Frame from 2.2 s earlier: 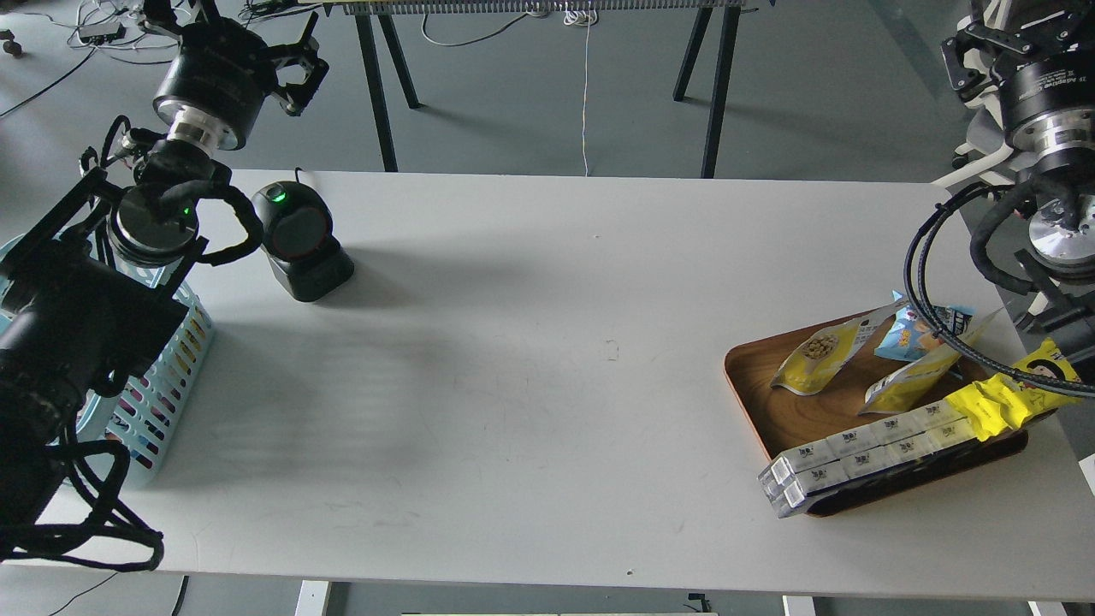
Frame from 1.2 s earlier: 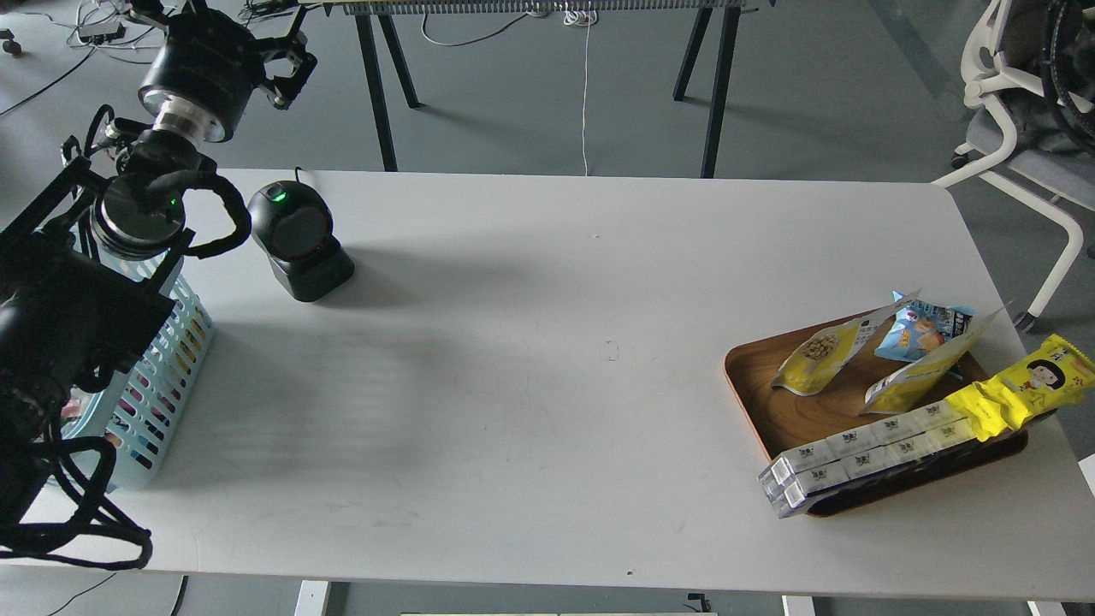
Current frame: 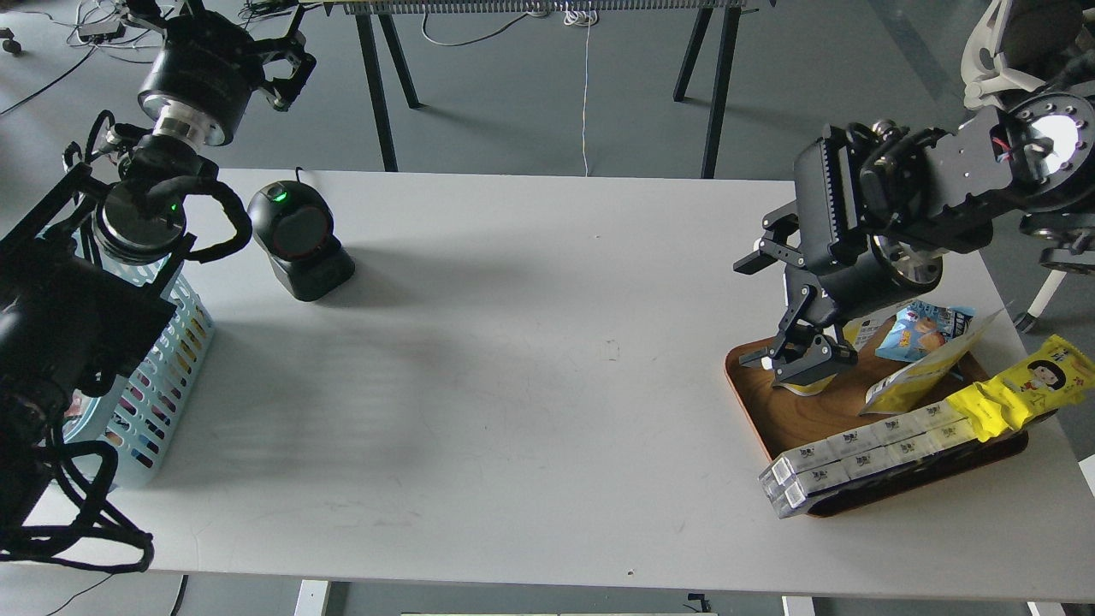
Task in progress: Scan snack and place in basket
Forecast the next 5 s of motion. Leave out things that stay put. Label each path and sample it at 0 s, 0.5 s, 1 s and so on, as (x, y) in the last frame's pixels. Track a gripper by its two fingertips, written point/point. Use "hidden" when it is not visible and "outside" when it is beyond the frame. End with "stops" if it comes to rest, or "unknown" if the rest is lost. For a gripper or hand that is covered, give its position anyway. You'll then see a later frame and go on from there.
yellow and white snack pouch: (832, 351) (832, 351) (829, 353) (812, 338) (780, 306) (665, 293) (568, 334) (523, 376) (505, 370) (504, 371) (539, 380)
robot's right gripper: (762, 371)/(754, 287) (842, 362)/(838, 298) (840, 342)/(839, 321) (843, 332)/(843, 332) (813, 292)/(813, 292) (678, 254)/(678, 254) (571, 328)/(571, 328) (546, 354)/(546, 354) (519, 351)/(519, 351) (515, 347)/(515, 345) (519, 354)/(519, 342)

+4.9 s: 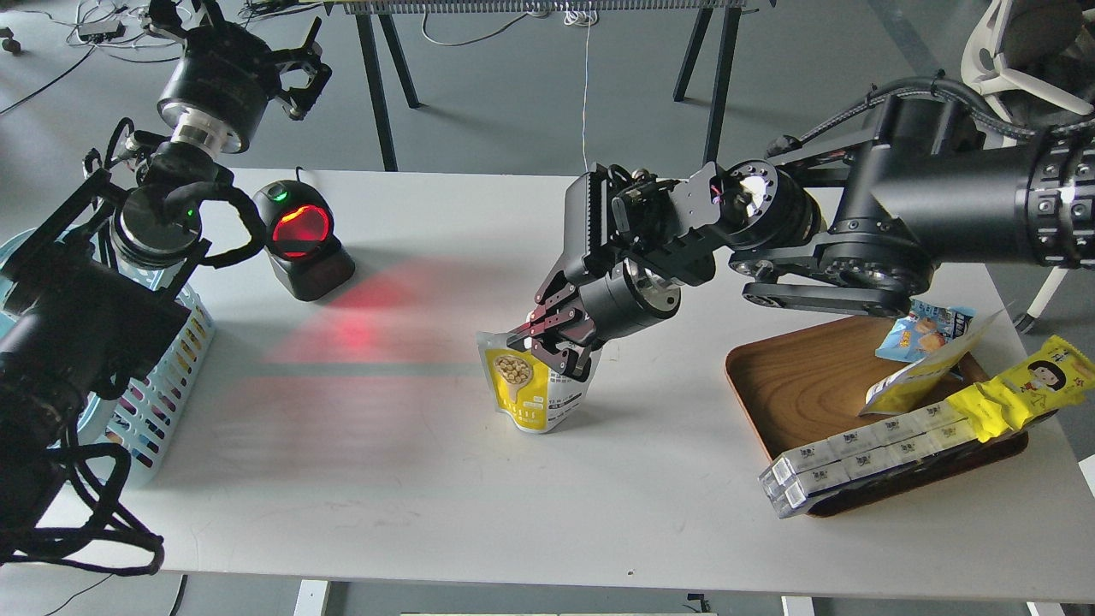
robot's left gripper: outside/(326, 37) outside/(325, 37) outside/(324, 33) outside/(335, 51) (401, 31)/(392, 100) (571, 192)/(521, 151) (597, 305)/(569, 237) (581, 379)/(566, 318) (551, 366)/(546, 349) (512, 360)/(511, 356) (510, 356)/(510, 356)
robot's right gripper: (519, 350)/(519, 346) (520, 348)/(524, 304) (530, 187)/(573, 134) outside outside outside/(962, 40) outside/(947, 38) outside/(936, 32) outside/(936, 8) outside outside/(922, 47)

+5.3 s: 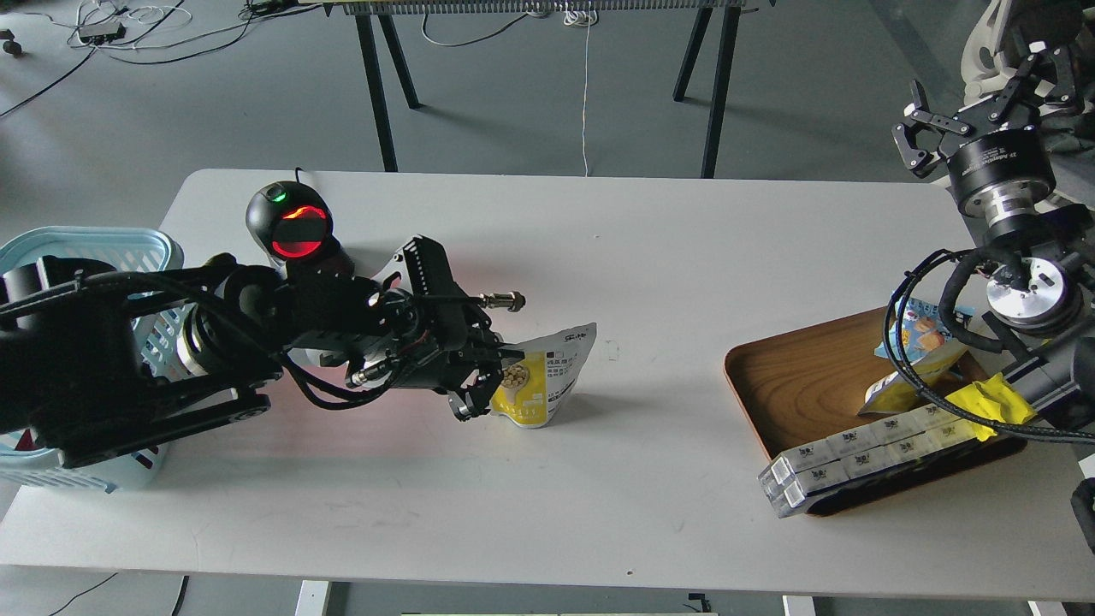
yellow and white snack pouch: (539, 373) (473, 335) (393, 289) (377, 277) (381, 280) (383, 281) (393, 287) (397, 267) (387, 265) (374, 267) (366, 274)
robot's left gripper: (508, 353)/(508, 353) (471, 321)/(471, 321) (352, 266)/(352, 266) (342, 258)/(342, 258) (351, 261)/(351, 261) (351, 262)/(351, 262) (361, 270)/(361, 270) (363, 251)/(363, 251) (358, 242)/(358, 242) (332, 234)/(332, 234) (334, 257)/(334, 257)
robot's right gripper: (1005, 47)/(913, 94) (1015, 45)/(922, 93) (1018, 38)/(924, 86) (1041, 28)/(943, 76) (1057, 20)/(956, 68) (1060, 10)/(957, 59) (1060, 10)/(957, 59) outside/(959, 43) stops

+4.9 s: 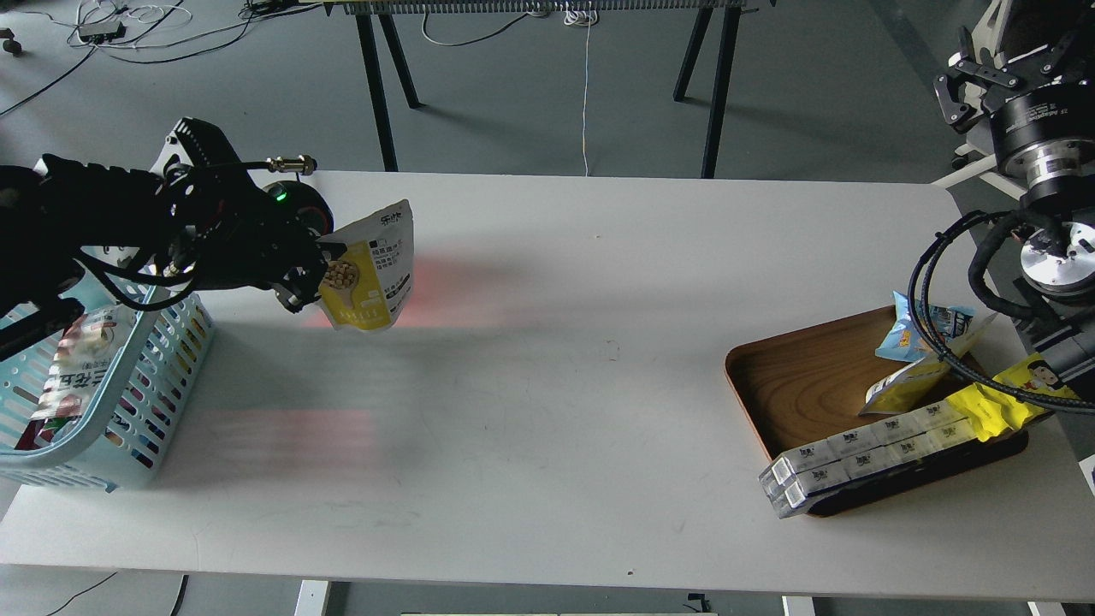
yellow and white snack pouch: (363, 269) (393, 279) (404, 285) (388, 277) (364, 253) (330, 237) (175, 200) (25, 217) (23, 314) (20, 407) (20, 407)
robot's left gripper: (330, 250)/(330, 250) (362, 274)/(362, 274) (382, 269)/(382, 269) (345, 261)/(345, 261) (318, 230)/(318, 230) (324, 226)/(324, 226) (134, 167)/(134, 167) outside outside outside outside
robot's right gripper: outside/(960, 41) outside/(960, 42) outside/(965, 42) outside/(964, 41) outside/(965, 42) outside/(966, 43) outside/(969, 38) outside/(974, 37) outside/(971, 37) outside/(981, 35) outside

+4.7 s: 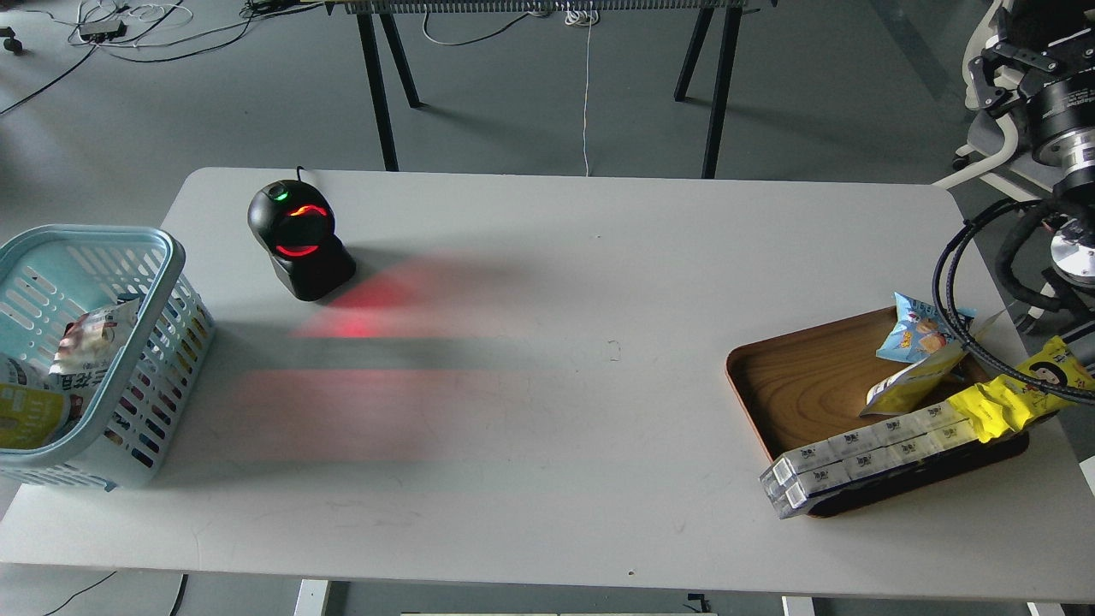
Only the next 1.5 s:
robot's right gripper: outside/(1004, 21) outside outside outside

